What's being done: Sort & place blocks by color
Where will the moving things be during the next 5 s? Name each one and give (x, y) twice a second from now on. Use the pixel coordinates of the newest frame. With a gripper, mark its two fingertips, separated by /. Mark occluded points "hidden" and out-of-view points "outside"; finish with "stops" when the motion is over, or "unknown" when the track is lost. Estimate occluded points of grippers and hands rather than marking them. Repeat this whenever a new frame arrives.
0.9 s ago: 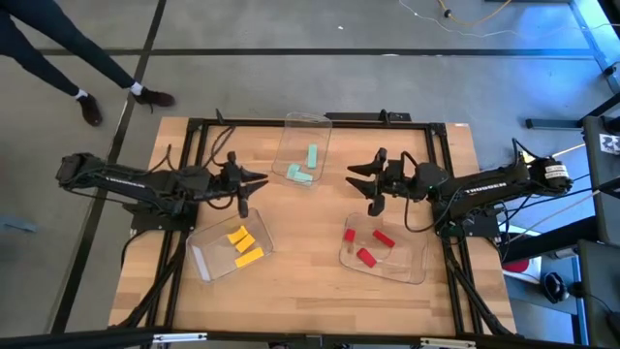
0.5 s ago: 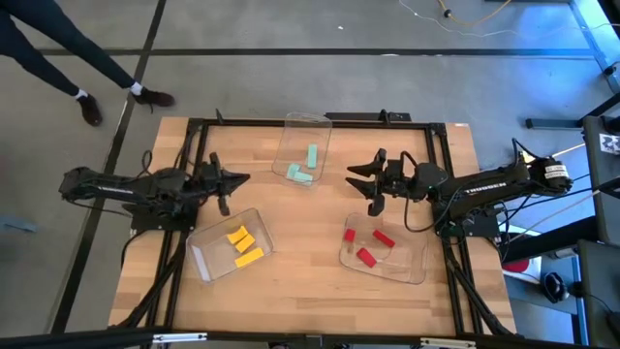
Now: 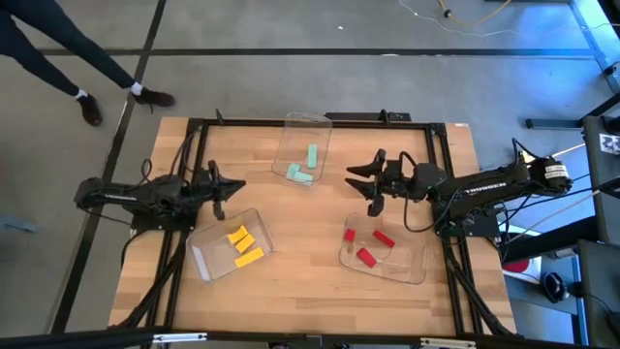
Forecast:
robot's right gripper: (345, 179)/(347, 169) (345, 180)/(346, 170) (346, 179)/(347, 171) (368, 181)/(368, 181) (380, 179)/(380, 179) (389, 181)/(389, 181) stops

